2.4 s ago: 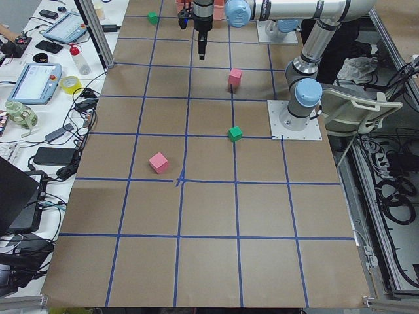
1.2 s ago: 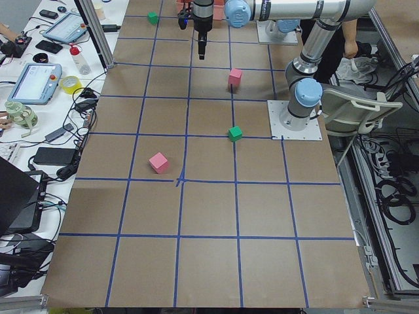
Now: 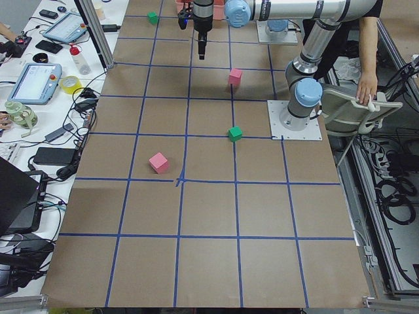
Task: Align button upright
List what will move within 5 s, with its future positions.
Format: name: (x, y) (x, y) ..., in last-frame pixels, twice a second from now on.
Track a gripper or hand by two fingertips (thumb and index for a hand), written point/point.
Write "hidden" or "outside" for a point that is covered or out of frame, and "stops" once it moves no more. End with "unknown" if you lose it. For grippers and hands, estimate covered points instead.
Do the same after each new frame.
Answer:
standing person's left hand: (357, 98)/(361, 103) (357, 99)/(361, 104) (357, 101)/(361, 105) (358, 102)/(361, 106) (359, 103)/(362, 107) (360, 104)/(366, 108) (360, 104)/(368, 108) stops
standing person's right hand: outside outside (395, 2)/(388, 8) (397, 2)/(389, 9) (400, 3)/(392, 11) (397, 6)/(396, 16) (397, 9)/(397, 19) (398, 12)/(398, 23) (400, 16)/(399, 26) (401, 17)/(399, 28) (400, 22)/(397, 31)
robot's right gripper: outside outside outside (199, 3)/outside (200, 5)/outside (200, 9)/(202, 1) (201, 10)/(203, 4) (200, 4)/(201, 0) outside outside (180, 20)/(181, 16)

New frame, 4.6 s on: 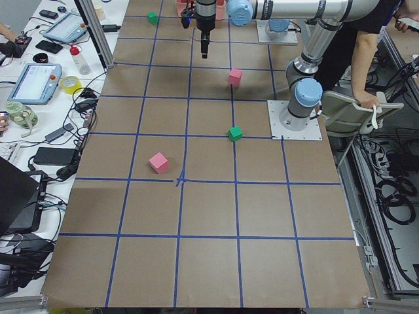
yellow-capped black push button: hidden (179, 26) (178, 39) (176, 55) (176, 66) stops
standing person's right hand: (401, 18)/(399, 28) (399, 22)/(397, 32) (400, 24)/(397, 34) (400, 26)/(398, 36) (400, 27)/(398, 37) stops
robot's right gripper: outside (180, 24)/(180, 20) (176, 47)/(176, 43) (174, 60)/(175, 56) (175, 67)/(176, 63) (175, 69)/(177, 61) (177, 53)/(178, 44) (184, 19)/(187, 11) (194, 5)/outside stops

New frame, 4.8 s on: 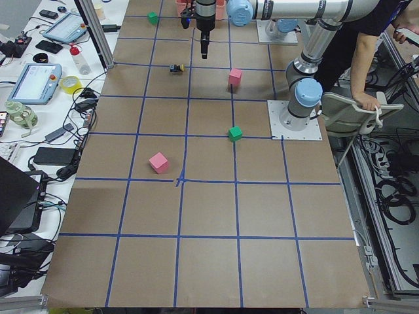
robot's left gripper: (205, 59)/(206, 46) (205, 59)/(206, 46) (205, 59)/(206, 46) (205, 58)/(206, 46) (205, 58)/(206, 45) (199, 56)/(200, 43) (188, 61)/(189, 48) (190, 62)/(190, 49) (187, 66)/(186, 53) (183, 72)/(182, 59) (181, 72)/(182, 61)
robot's right gripper: (196, 5)/outside (196, 5)/outside (195, 5)/outside (195, 4)/outside (195, 4)/outside (195, 2)/outside outside stops

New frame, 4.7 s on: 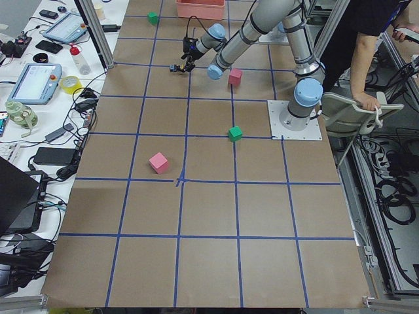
yellow-capped black push button: (177, 68) (177, 68) (177, 68) (177, 65) (179, 60) hidden hidden hidden hidden hidden hidden
robot's left gripper: (183, 71)/(182, 59) (180, 72)/(181, 62) (180, 73)/(181, 65) (178, 70)/(179, 65) (181, 62)/(182, 57) (193, 56)/(190, 50) (195, 57)/(190, 53) (194, 58)/(190, 54) (195, 59)/(191, 55) (195, 61)/(190, 56) (193, 60)/(183, 50)

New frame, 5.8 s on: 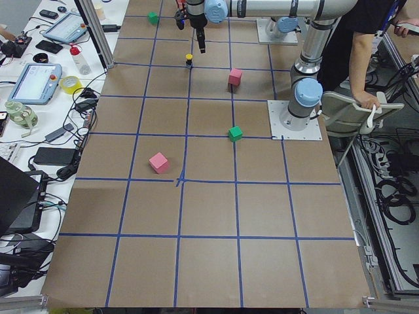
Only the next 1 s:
robot's left gripper: (203, 53)/(202, 40) (197, 44)/(201, 33) (196, 40)/(198, 28)

